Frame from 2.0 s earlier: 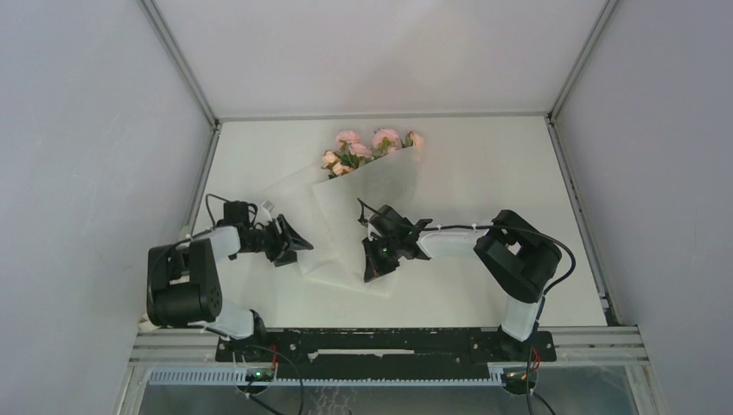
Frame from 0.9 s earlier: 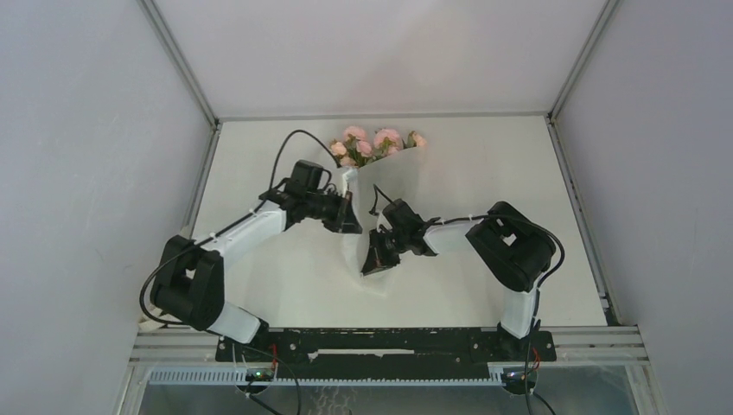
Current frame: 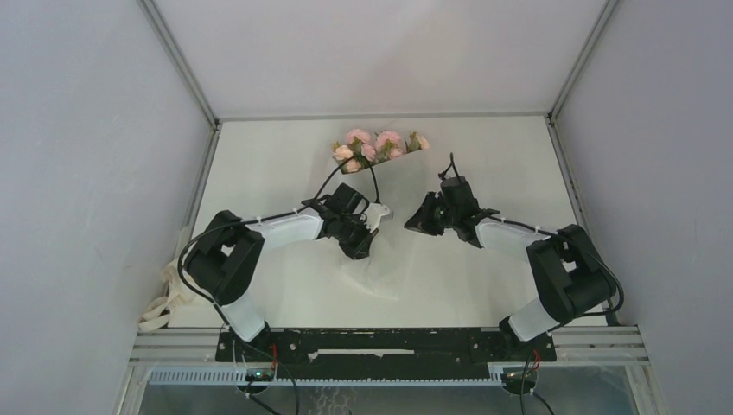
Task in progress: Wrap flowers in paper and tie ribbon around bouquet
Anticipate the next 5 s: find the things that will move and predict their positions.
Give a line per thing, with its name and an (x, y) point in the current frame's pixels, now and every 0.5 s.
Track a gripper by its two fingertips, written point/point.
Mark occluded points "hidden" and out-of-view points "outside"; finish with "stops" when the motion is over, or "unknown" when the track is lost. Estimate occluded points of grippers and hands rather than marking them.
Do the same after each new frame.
white wrapping paper: (378, 221) (376, 219) (378, 218) (376, 219) (375, 219) (373, 219) (369, 219) stops
robot's left gripper: (368, 259)/(368, 259) (366, 243)/(366, 243) (380, 237)/(380, 237) (375, 250)/(375, 250) (375, 251)/(375, 251) (375, 249)/(375, 249) (372, 248)/(372, 248) (371, 245)/(371, 245) (361, 234)/(369, 248) (294, 198)/(314, 198) (309, 211)/(327, 202)
robot's right gripper: (405, 226)/(405, 227) (363, 249)/(363, 249) (363, 241)/(363, 241) (377, 219)/(377, 219) (404, 205)/(410, 207) (378, 209)/(389, 214) (358, 219)/(367, 224) (357, 225)/(357, 225) stops

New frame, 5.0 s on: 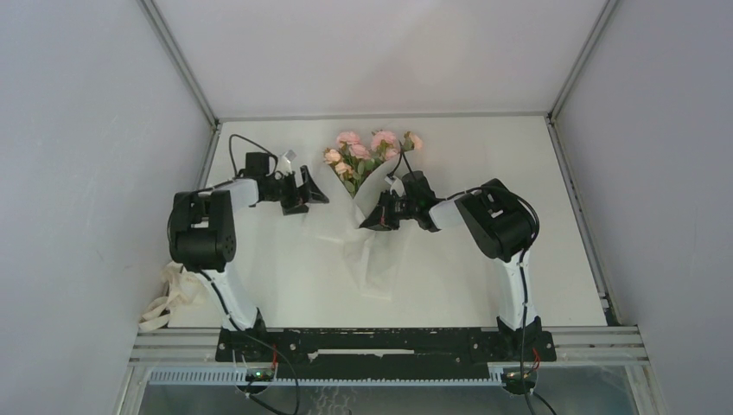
pink flowers: (370, 171) (370, 171) (371, 173) (376, 172) (382, 171) stops
white wrapping paper: (363, 218) (366, 219) (373, 223) (380, 222) (386, 221) stops
robot's left gripper: (311, 211)/(329, 202) (333, 219)/(334, 219) (343, 206)/(343, 206) (352, 199)/(352, 199) (373, 191)/(373, 191) (387, 195)/(387, 195) (383, 203)/(383, 203) (395, 190)/(395, 190) (393, 209)/(393, 209) (393, 207)/(393, 207) (394, 172)/(402, 177)
robot's right gripper: (361, 227)/(361, 227) (361, 227)/(362, 227) (357, 211)/(368, 216) (375, 200)/(386, 205) (386, 229)/(386, 229) (385, 228)/(385, 228) (414, 221)/(422, 225) (402, 233)/(402, 233) (407, 230)/(409, 231) (403, 227)/(418, 231) (404, 243)/(404, 243)

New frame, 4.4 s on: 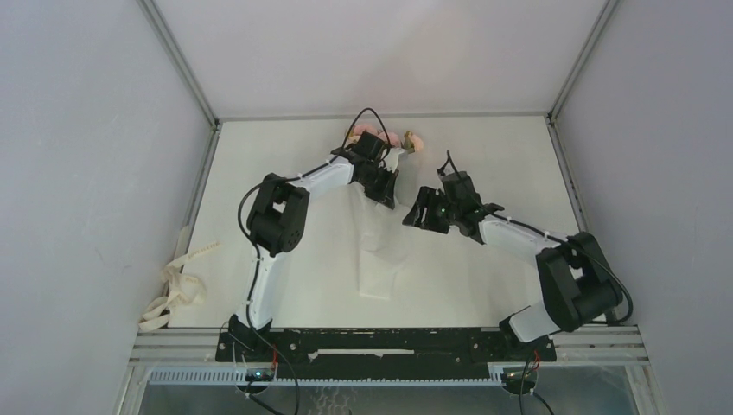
pink flowers: (384, 165) (383, 166) (383, 166) (383, 166) (383, 165) (384, 165) (384, 165) (381, 166) (374, 169) (375, 175) (375, 179)
white wrapping paper: (384, 216) (383, 217) (383, 218) (383, 218) (383, 218) (384, 218) (384, 217) (384, 217) (380, 221) (379, 228) (378, 233)
robot's left gripper: (393, 207)/(393, 207) (393, 184)/(400, 189) (386, 213)/(388, 218) (382, 258)/(383, 270) (386, 254)/(385, 272) (387, 256)/(386, 273) (403, 256)/(403, 266) (407, 258)/(406, 268) (406, 259)/(404, 269) (386, 249)/(386, 270) (225, 226)/(246, 234)
robot's right gripper: (404, 222)/(420, 226) (404, 243)/(404, 243) (403, 242)/(403, 242) (406, 240)/(406, 240) (413, 197)/(418, 199) (417, 196)/(417, 196) (417, 195)/(417, 195) (409, 190)/(427, 200) (401, 200)/(404, 203) (400, 210)/(400, 210) (399, 212)/(399, 212)

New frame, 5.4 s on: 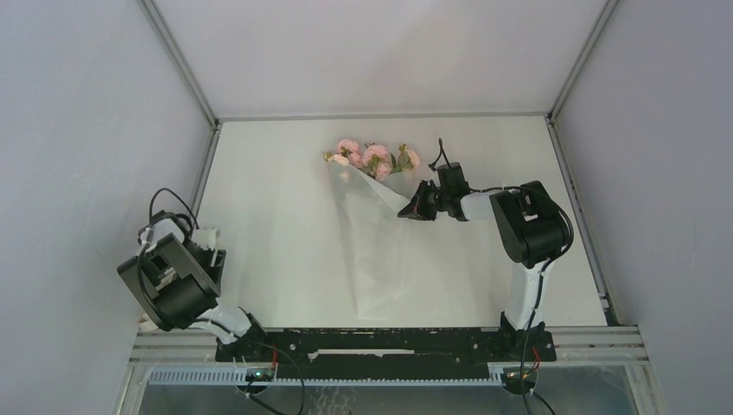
pink flowers: (373, 180) (373, 180) (373, 180) (374, 181) (376, 181) (377, 181) (379, 181) (378, 180) (385, 176) (402, 170) (415, 167)
white wrapping paper: (376, 234) (377, 234) (377, 234) (378, 234) (379, 235) (380, 235) (380, 236) (377, 238) (382, 234) (395, 225) (406, 221)
cream ribbon: (172, 293) (206, 265) (238, 252) (269, 264) (295, 279) stops
robot's left gripper: (194, 295)/(218, 295) (232, 262)/(232, 262) (263, 180)/(263, 180) (329, 262)/(329, 262) (301, 267)/(302, 291) (316, 228)/(338, 239) (342, 215)/(362, 210) (349, 212)/(367, 206) (352, 211)/(368, 205) (318, 217)/(343, 222) (333, 232)/(344, 235)
robot's right gripper: (399, 215)/(399, 215) (401, 216)/(401, 216) (401, 216)/(401, 216) (404, 216)/(404, 216) (404, 216)/(404, 216) (406, 214)/(406, 214) (405, 215)/(405, 215) (390, 209)/(402, 216) (385, 215)/(385, 215) (408, 202)/(408, 202) (420, 203)/(420, 203)

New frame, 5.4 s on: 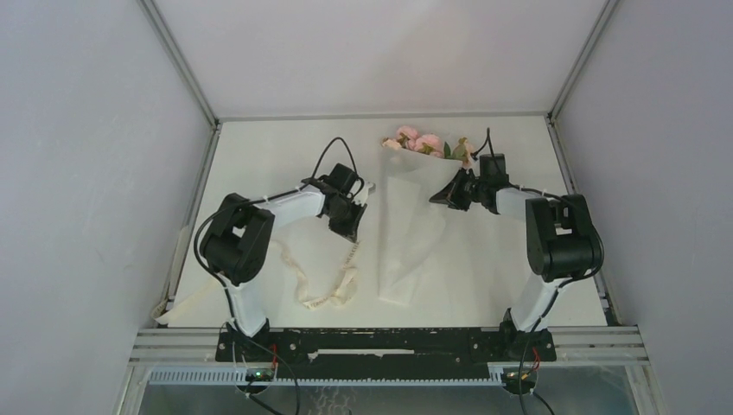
pink flowers: (424, 166) (437, 163) (443, 160) (444, 157) (446, 146) (422, 147) (407, 151) (402, 154) (389, 164) (376, 173) (366, 182)
white wrapping paper: (413, 219) (428, 213) (434, 209) (435, 206) (431, 195) (408, 198) (398, 203) (394, 208) (384, 219) (375, 231) (367, 243)
cream ribbon: (300, 282) (309, 285) (314, 285) (320, 284) (349, 280) (349, 264) (349, 258) (349, 257) (346, 251) (343, 245) (342, 241)
robot's left gripper: (356, 241)/(356, 241) (401, 275)/(401, 275) (349, 266)/(356, 291) (371, 277)/(371, 277) (406, 302)/(406, 302) (423, 251)/(423, 251) (418, 250)/(409, 283) (278, 218)/(294, 245) (238, 271)/(257, 292) (259, 265)/(259, 265) (336, 219)/(336, 219)
robot's right gripper: (433, 199)/(433, 199) (446, 194)/(446, 194) (451, 193)/(451, 193) (452, 187)/(452, 187) (442, 173)/(442, 173) (422, 174)/(422, 174) (412, 181)/(412, 181) (410, 183)/(410, 183) (406, 189)/(406, 189) (396, 194)/(396, 194) (382, 221)/(382, 221)

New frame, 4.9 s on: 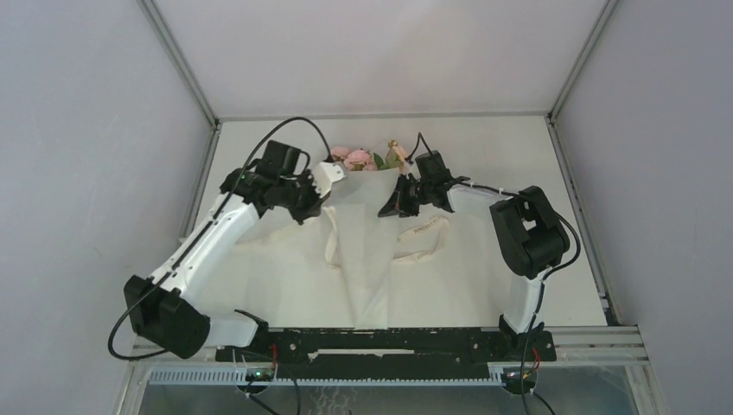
white wrapping paper: (366, 241) (370, 253) (372, 256) (372, 256) (373, 254) (374, 249) (375, 244) stops
robot's left gripper: (319, 214)/(319, 214) (367, 243)/(367, 243) (368, 244)/(368, 244) (368, 244)/(368, 244) (367, 241)/(367, 241) (369, 238)/(369, 238) (358, 235)/(358, 235) (325, 252)/(325, 252) (359, 218)/(359, 218) (362, 209)/(362, 209) (366, 210)/(366, 210)
robot's right gripper: (381, 214)/(381, 214) (383, 224)/(389, 226) (432, 216)/(450, 222) (445, 235)/(451, 236) (506, 191)/(506, 191) (389, 196)/(389, 196) (360, 230)/(360, 230) (372, 212)/(372, 212) (368, 221)/(368, 221) (368, 229)/(373, 230) (364, 224)/(368, 225)

